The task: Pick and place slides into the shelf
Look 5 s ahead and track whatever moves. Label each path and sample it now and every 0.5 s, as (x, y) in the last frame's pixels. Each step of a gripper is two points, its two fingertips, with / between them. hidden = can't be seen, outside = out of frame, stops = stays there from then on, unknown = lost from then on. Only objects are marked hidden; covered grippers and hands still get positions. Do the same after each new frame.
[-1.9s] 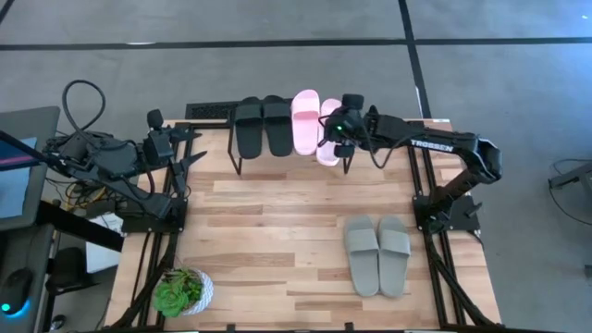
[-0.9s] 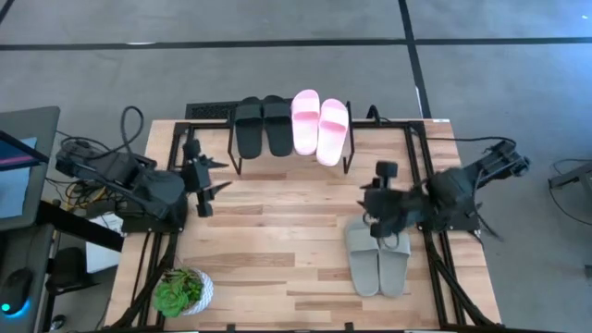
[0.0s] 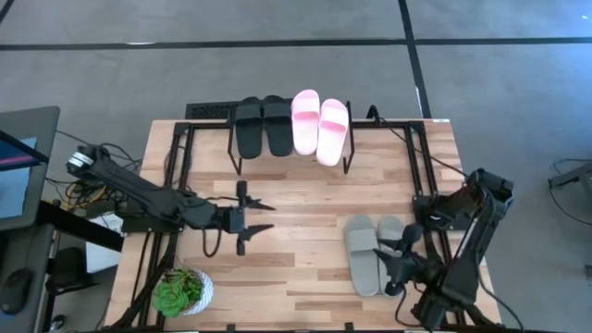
gray slide sandal: (393, 256) (393, 256) (393, 256) (393, 256) (393, 256) (393, 254) (393, 254) (386, 254) (373, 254) (357, 251) (339, 232)
gray slide sandal: (362, 255) (362, 255) (362, 255) (362, 255) (362, 255) (361, 256) (361, 256) (354, 255) (347, 256) stops
robot's left gripper: (275, 209)/(275, 224) (294, 221)/(293, 234) (296, 221)/(295, 235) (296, 219)/(295, 232) (296, 219)/(295, 233) (294, 220)/(293, 233) (294, 220)/(293, 233) (294, 218)/(293, 231) (294, 219)/(293, 232) (291, 220)/(291, 233) (288, 219)/(288, 232)
robot's right gripper: (374, 248)/(376, 240) (376, 257)/(379, 249) (393, 255)/(397, 248) (399, 257)/(402, 250) (396, 251)/(399, 245) (398, 240)/(398, 240) (398, 240)/(398, 240) (392, 237)/(392, 237) (378, 238)/(378, 238) (361, 237)/(361, 237) (340, 214)/(340, 214)

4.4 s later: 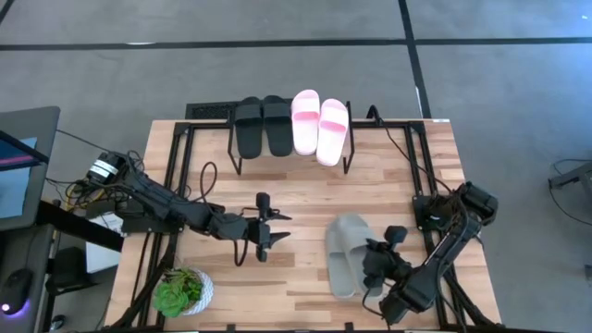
gray slide sandal: (362, 254) (341, 236) (329, 216) (315, 199) (312, 186) (312, 185) (312, 186) (311, 188) stops
robot's left gripper: (291, 219)/(291, 232) (289, 221)/(289, 234) (280, 218)/(281, 230) (268, 219)/(272, 230) (262, 220)/(266, 231) stops
robot's right gripper: (366, 239)/(366, 239) (343, 220)/(343, 220) (332, 196)/(332, 196) (317, 180)/(317, 180) (316, 173)/(316, 173) (315, 173)/(315, 172) (314, 177)/(315, 174) (312, 183)/(313, 180) (312, 185)/(312, 181) (311, 191)/(313, 180) (310, 197)/(312, 184)

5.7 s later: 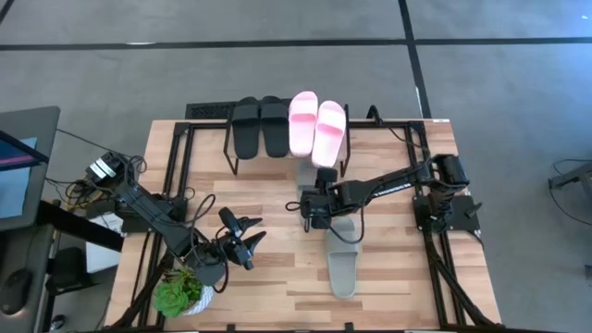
robot's left gripper: (262, 220)/(266, 231) (262, 220)/(266, 231) (262, 220)/(266, 231) (267, 224)/(270, 236) (288, 230)/(287, 243) (302, 234)/(299, 246) (333, 247)/(328, 258) (344, 244)/(340, 255) (343, 246)/(339, 257) (341, 243)/(338, 253) (340, 239)/(340, 240)
robot's right gripper: (313, 202)/(315, 188) (315, 208)/(315, 194) (319, 214)/(319, 200) (333, 224)/(334, 209) (364, 239)/(368, 226) (375, 234)/(379, 225) stops

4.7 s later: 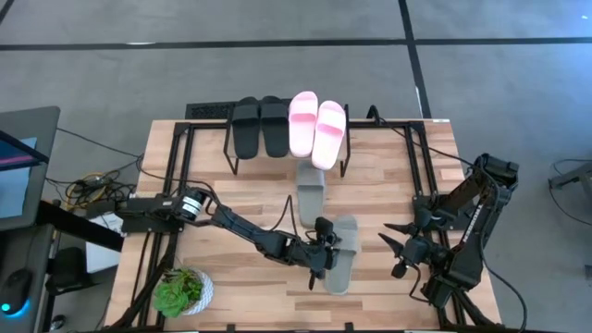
gray slide sandal: (341, 254) (339, 250) (335, 241) (319, 227) (298, 217) (282, 211) (280, 208) (283, 205) (284, 199) (288, 197) (288, 195)
robot's left gripper: (341, 239)/(339, 247) (340, 236)/(340, 237) (338, 230)/(338, 230) (321, 217)/(321, 217) (298, 206)/(298, 206) (272, 199)/(272, 199) (276, 197)/(276, 197) (279, 191)/(279, 191) (281, 186)/(281, 186) (285, 185)/(285, 185) (284, 181)/(284, 181)

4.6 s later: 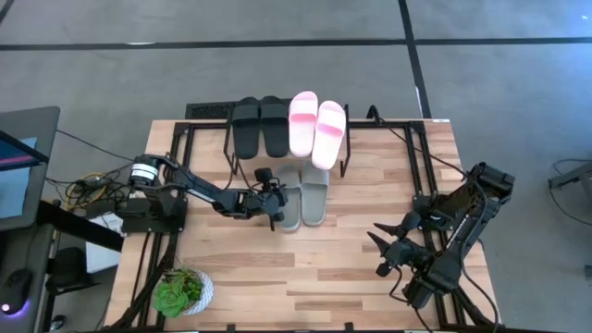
robot's left gripper: (285, 185)/(285, 185) (284, 180)/(284, 181) (284, 179)/(284, 181) (281, 178)/(283, 185) (285, 195)/(286, 204) (286, 211)/(286, 220) (287, 218)/(287, 227) (290, 219)/(289, 228) (292, 218)/(292, 227) (294, 218)/(294, 226) (294, 227)/(294, 229)
robot's right gripper: (368, 232)/(372, 224) (368, 232)/(372, 224) (368, 233)/(372, 225) (368, 233)/(372, 225) (361, 231)/(365, 223) (336, 234)/(338, 227) (315, 232)/(315, 224) (310, 230)/(311, 222) (307, 225)/(308, 218) (308, 227)/(308, 222) (308, 227)/(308, 225)

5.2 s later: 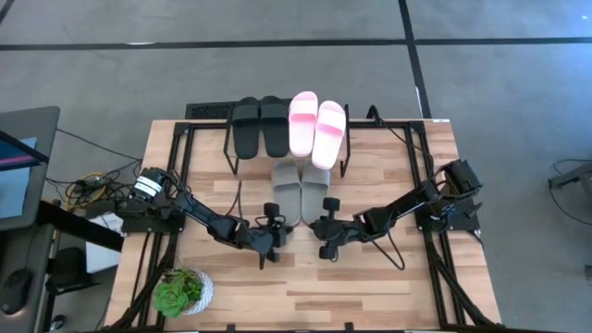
gray slide sandal: (314, 191) (314, 191) (314, 191) (315, 180) (315, 169) (315, 161) stops
gray slide sandal: (287, 192) (287, 191) (287, 190) (288, 180) (288, 170) (288, 162) (288, 159) (287, 157) stops
robot's left gripper: (293, 227)/(293, 228) (289, 225)/(289, 225) (288, 224)/(288, 224) (287, 213)/(287, 213) (287, 203)/(287, 204) (286, 191)/(286, 191) (286, 185)/(286, 185) stops
robot's right gripper: (308, 226)/(308, 226) (309, 230)/(309, 230) (308, 228)/(308, 228) (312, 213)/(312, 213) (312, 201)/(312, 201) (314, 190)/(314, 190) (313, 185)/(313, 185) stops

